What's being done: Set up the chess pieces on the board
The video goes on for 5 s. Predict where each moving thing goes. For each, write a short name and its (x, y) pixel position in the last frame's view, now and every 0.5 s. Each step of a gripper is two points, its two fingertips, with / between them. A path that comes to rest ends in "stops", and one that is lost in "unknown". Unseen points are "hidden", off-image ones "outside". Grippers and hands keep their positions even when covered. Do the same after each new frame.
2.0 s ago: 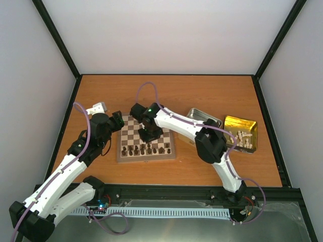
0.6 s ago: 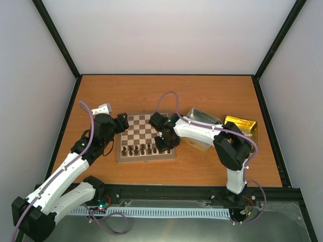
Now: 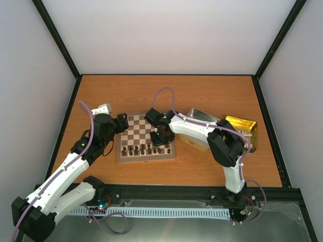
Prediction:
dark chess pawn: hidden hidden hidden hidden hidden (151, 131) (150, 130) (150, 128) (150, 121) (150, 121) (152, 123)
robot's left gripper: (113, 119)/(126, 114) (113, 119)/(125, 114) (112, 119)/(125, 114) (113, 121)/(126, 116) (134, 131)/(148, 127) (147, 129)/(152, 126) (150, 128)/(152, 126) (150, 126)/(151, 125) (150, 119)/(150, 117) (149, 118)/(149, 116) (144, 124)/(146, 118)
robot's right gripper: (159, 144)/(159, 144) (158, 140)/(162, 139) (159, 141)/(162, 140) (160, 139)/(161, 139) (156, 132)/(157, 131) (151, 132)/(152, 131) (150, 132)/(151, 131) (150, 130)/(154, 128) (149, 122)/(153, 123) (149, 119)/(150, 120) (152, 124)/(153, 125)

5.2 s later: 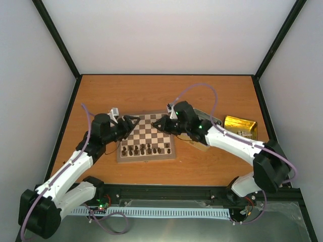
dark chess pawn: (152, 124) hidden hidden (155, 146) stops
robot's left gripper: (134, 126)/(140, 119) (107, 117)/(123, 112) (104, 117)/(122, 113) (104, 118)/(122, 113) (104, 119)/(123, 114) (109, 117)/(127, 114) (112, 116)/(130, 113) (110, 114)/(128, 112) (110, 115)/(128, 112) (110, 115)/(128, 112) (116, 114)/(133, 113)
robot's right gripper: (154, 125)/(155, 125) (157, 138)/(159, 138) (155, 143)/(156, 143) (154, 147)/(156, 146) (153, 145)/(157, 143) (176, 120)/(182, 120) (207, 122)/(212, 123) (213, 124)/(217, 125) (214, 127)/(218, 128) (214, 125)/(216, 126) (202, 124)/(203, 125)

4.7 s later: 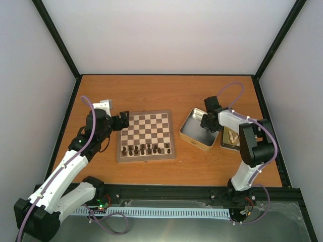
dark chess pawn: hidden hidden (178, 119) (155, 122) (151, 124) (150, 124) (150, 123) (150, 119) (150, 117) (155, 125) hidden
robot's left gripper: (111, 115)/(129, 112) (125, 114)/(140, 114) (146, 120)/(154, 117) (150, 122)/(155, 117) (150, 122)/(153, 118) (151, 122)/(152, 120) (151, 121)/(152, 120) (151, 117)/(151, 114) (149, 117)/(149, 111) (120, 119)/(129, 113) (97, 116)/(111, 110)
robot's right gripper: (208, 126)/(209, 126) (199, 124)/(200, 124) (178, 120)/(179, 119) (155, 124)/(156, 123) (152, 125)/(152, 125) (151, 125)/(151, 124) (150, 125)/(155, 123) (150, 118)/(152, 118) (150, 118)/(151, 118) (159, 131)/(161, 131) (162, 141)/(163, 141)

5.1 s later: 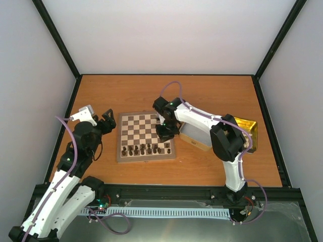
robot's left gripper: (97, 116)/(112, 110) (97, 117)/(112, 111) (97, 117)/(112, 111) (97, 117)/(112, 111) (98, 117)/(113, 112) (99, 117)/(114, 112) (98, 117)/(113, 112) (98, 117)/(113, 112) (98, 117)/(113, 112) (99, 118)/(114, 112) (100, 115)/(119, 110)
robot's right gripper: (162, 141)/(163, 141) (161, 145)/(162, 145) (160, 146)/(163, 146) (158, 142)/(162, 142) (153, 143)/(158, 141) (156, 146)/(160, 145) (157, 149)/(160, 147) (161, 150)/(162, 149) (160, 150)/(162, 149) (161, 151)/(163, 150) (156, 141)/(165, 138)

